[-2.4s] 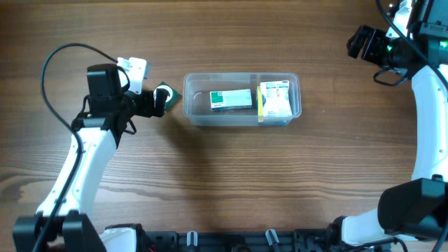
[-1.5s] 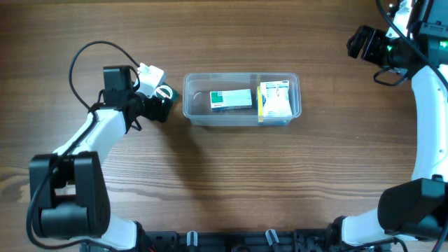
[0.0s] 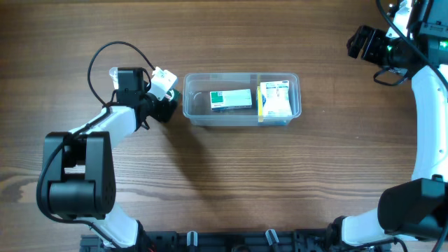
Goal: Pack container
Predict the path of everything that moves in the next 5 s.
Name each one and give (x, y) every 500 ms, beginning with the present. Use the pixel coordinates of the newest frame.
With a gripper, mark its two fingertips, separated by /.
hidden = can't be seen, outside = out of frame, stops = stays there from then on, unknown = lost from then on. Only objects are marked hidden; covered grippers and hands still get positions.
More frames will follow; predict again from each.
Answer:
small dark green box with white ring: (167, 97) (167, 95) (165, 92) (154, 71) hidden (151, 65) (149, 64) (149, 64) hidden hidden hidden
robot's left gripper: (158, 92)/(176, 105) (160, 94)/(171, 102) (156, 91)/(169, 97) (141, 72)/(157, 77) (186, 84)/(199, 89) (183, 76)/(218, 92) (123, 51)/(161, 52) (135, 44)/(169, 44) (135, 50)/(167, 48) (130, 55)/(161, 50) (131, 61)/(162, 56)

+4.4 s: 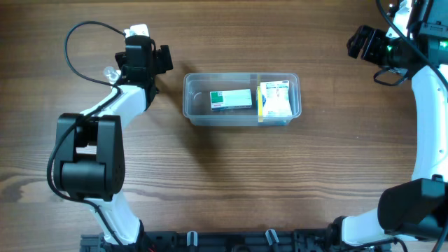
robot's left gripper: (130, 54)/(162, 49) (131, 61)/(162, 56) (134, 58)/(165, 54) (149, 55)/(180, 53) (137, 25)/(171, 23) (115, 32)/(147, 25) (126, 43)/(156, 36) (135, 58)/(164, 53) (137, 64)/(165, 59) (136, 64)/(163, 60) (139, 67)/(161, 63)

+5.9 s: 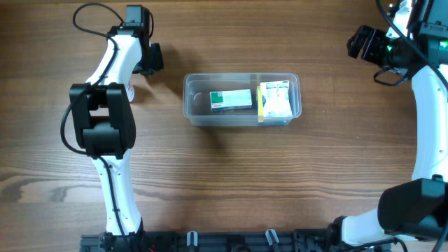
small dark green box with white ring: (148, 64) hidden hidden hidden hidden hidden hidden hidden hidden hidden (244, 111)
robot's left gripper: (144, 67)/(158, 65) (150, 47)/(165, 45) (161, 56)/(179, 56) (200, 82)/(218, 86) (234, 100)/(251, 104) (242, 110)/(258, 113) (243, 106)/(259, 108) (240, 104)/(256, 105) (238, 109)/(254, 111) (237, 109)/(256, 111) (236, 109)/(258, 111)

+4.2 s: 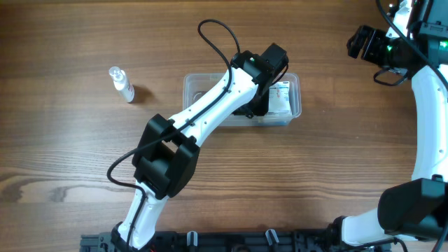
small dark green box with white ring: hidden (244, 111) (244, 112) (243, 112) (243, 113) (246, 119) stops
clear plastic container: (242, 99) (242, 99) (242, 99) (242, 99) (243, 100) (245, 108) stops
robot's left gripper: (238, 109)/(254, 111) (236, 109)/(257, 111) (237, 108)/(258, 110) (238, 96)/(256, 98) (232, 96)/(248, 97) (239, 105)/(256, 107) (234, 102)/(249, 104) (231, 102)/(248, 104) (186, 95)/(211, 95) (110, 78)/(144, 71) (84, 64)/(121, 58)

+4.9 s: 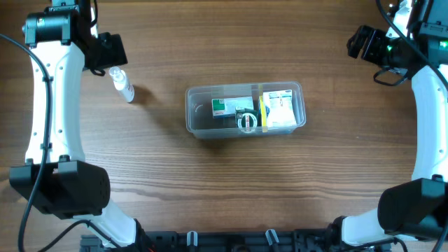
small white spray bottle: (122, 85) (122, 85) (122, 85) (124, 85) (129, 83) (148, 86) (184, 96) (205, 102) (204, 103) (202, 106) (197, 105)
robot's left gripper: (83, 66)/(120, 59) (100, 73)/(133, 68) (110, 78)/(135, 75) (122, 75)/(128, 74) (121, 79)/(128, 78) (153, 71)/(161, 71) (199, 89)/(208, 90) (207, 89)/(215, 89) (197, 95)/(205, 94) (198, 100)/(206, 98) (192, 96)/(199, 94)

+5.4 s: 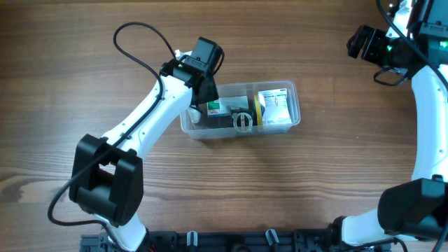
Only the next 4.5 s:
robot's left gripper: (185, 96)/(207, 92) (181, 87)/(208, 81) (141, 112)/(183, 104) (108, 162)/(154, 155) (100, 144)/(139, 129) (103, 129)/(138, 124) (105, 129)/(141, 127) (110, 122)/(149, 127) (126, 131)/(161, 134) (127, 133)/(161, 135)

